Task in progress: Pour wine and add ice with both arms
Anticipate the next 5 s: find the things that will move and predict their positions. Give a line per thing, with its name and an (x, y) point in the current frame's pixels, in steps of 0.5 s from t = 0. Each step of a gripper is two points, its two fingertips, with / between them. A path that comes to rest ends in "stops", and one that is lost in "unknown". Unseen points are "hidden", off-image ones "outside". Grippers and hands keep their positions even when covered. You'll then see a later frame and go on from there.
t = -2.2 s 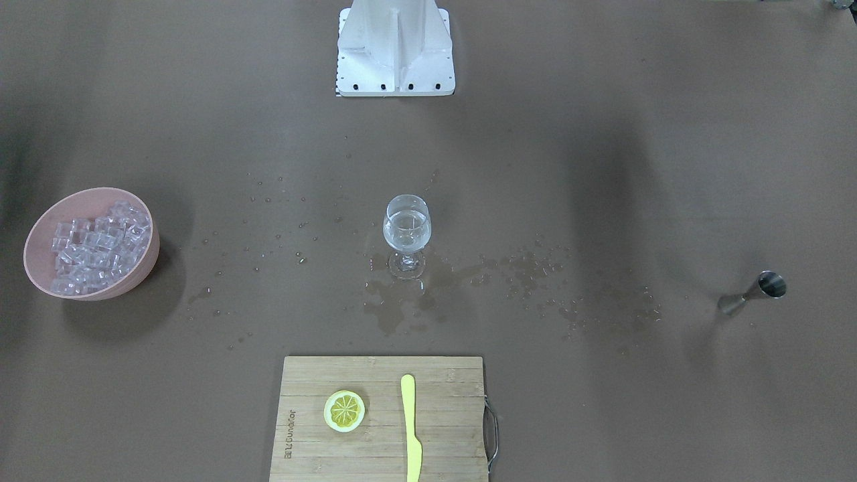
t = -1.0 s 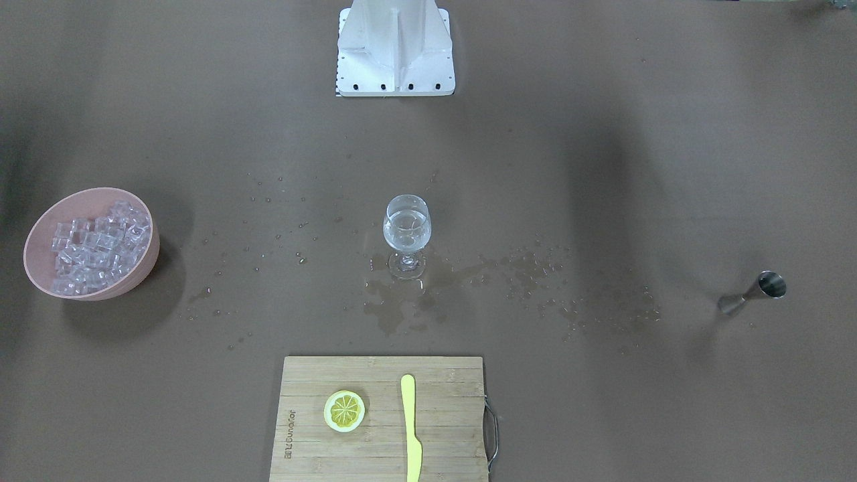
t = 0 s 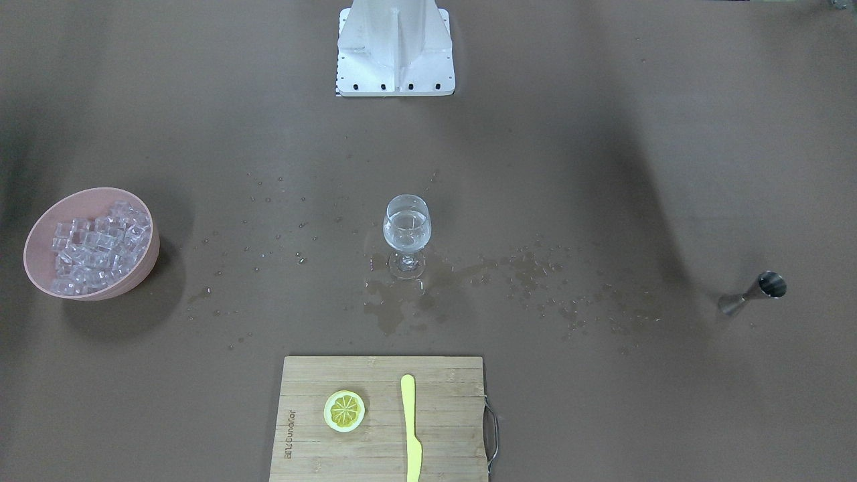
steel jigger: (751, 293) (751, 293) (751, 293) (751, 293) (751, 293) (751, 293) (751, 293) (752, 293) (757, 294) (759, 294) (708, 287)
robot's left gripper: outside outside outside/(816, 251) (831, 267)/(782, 257) (797, 273)/(748, 267) (801, 289)/(752, 288) (763, 300)/(714, 299) (760, 304)/(711, 304) (759, 307)/(718, 307) (761, 317)/(749, 317) (754, 324)/(741, 324)

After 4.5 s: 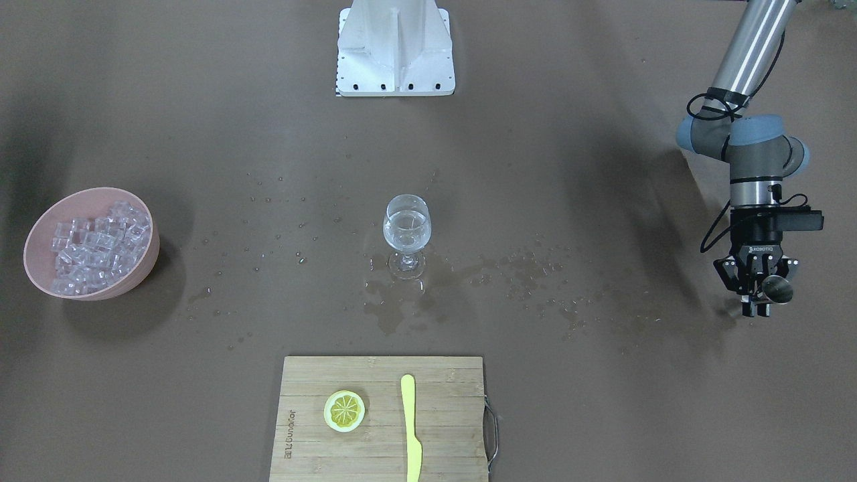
steel jigger: (761, 295) (709, 288) (658, 281) (569, 253) (481, 219) (469, 219) (460, 215) (456, 207) (452, 199) (449, 195) (514, 211)
robot's left gripper: (761, 316)/(749, 317) (755, 324)/(741, 323) (697, 326)/(681, 323) (554, 277)/(538, 276) (482, 243)/(469, 242) (471, 244)/(461, 243) (466, 239)/(459, 238) (455, 225)/(452, 225) (456, 221)/(455, 220) (455, 219)/(456, 218) (472, 203)/(468, 204)

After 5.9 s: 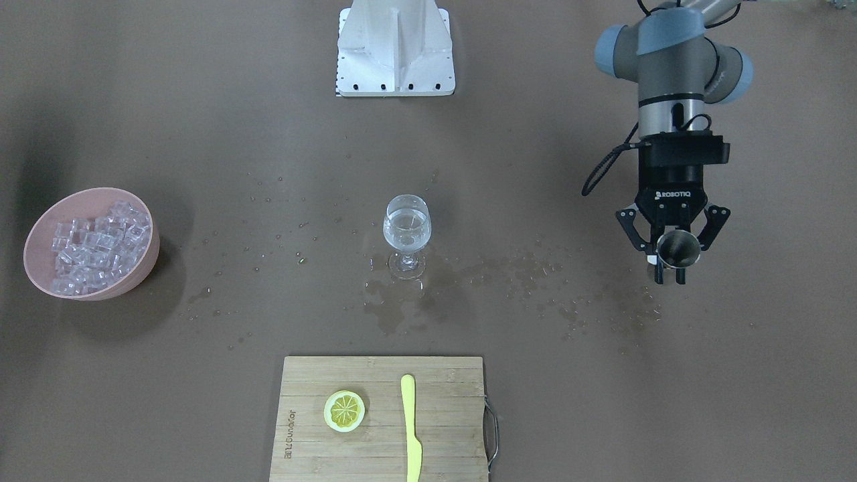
steel jigger: (671, 252) (709, 291) (727, 307) (730, 307) stops
robot's left gripper: (676, 282)/(658, 282) (712, 325)/(697, 324) (738, 322)/(725, 322) (744, 318)/(731, 318) (759, 307)/(726, 305) (781, 269)/(735, 261) (802, 258)/(757, 251) (839, 277)/(796, 273) outside/(821, 265) outside/(839, 244) outside/(847, 242)
robot's right gripper: outside outside outside outside outside outside (57, 242)/(0, 251) (109, 227)/(55, 238) (125, 229)/(71, 240) (126, 232)/(73, 243) (122, 237)/(76, 245)

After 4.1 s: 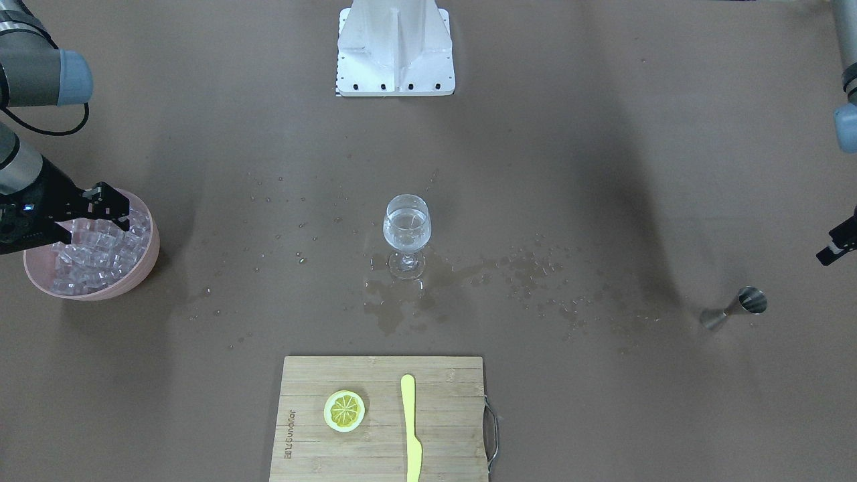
clear ice cube: (104, 242) (104, 242) (104, 242) (127, 237) (174, 225) (221, 214) (277, 214) (337, 220) (398, 225) (406, 226) (406, 226)
robot's left gripper: outside/(822, 262) outside/(842, 243) outside/(847, 242) outside/(849, 241) outside/(848, 240) outside/(847, 239) outside/(846, 240) outside/(846, 240) outside/(845, 240) outside/(845, 240) outside/(854, 240)
robot's right gripper: (127, 229)/(72, 240) (126, 233)/(73, 243) (122, 238)/(78, 245) (119, 246)/(100, 248) (127, 247)/(109, 250) (197, 224)/(178, 227) (360, 210)/(341, 210) (414, 209)/(395, 208) (423, 211)/(391, 209) (414, 212)/(357, 208) (231, 238)/(173, 240)

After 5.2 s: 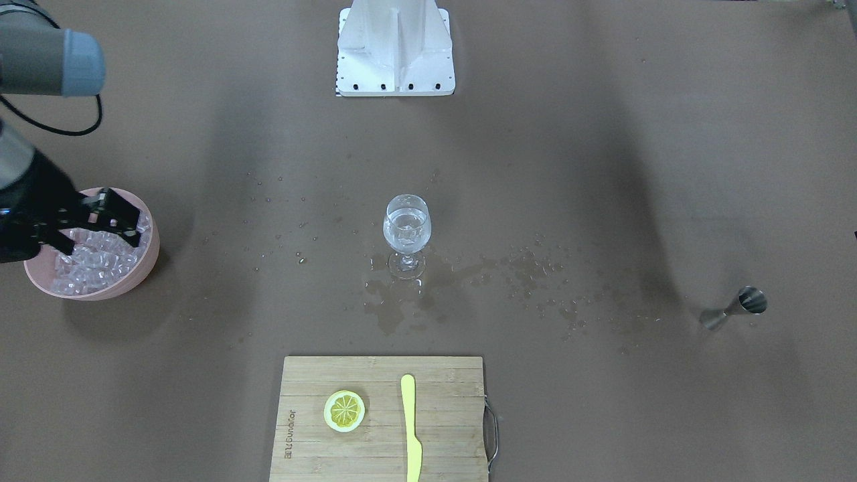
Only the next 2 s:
robot's right gripper: (140, 245)/(79, 251) outside outside outside outside

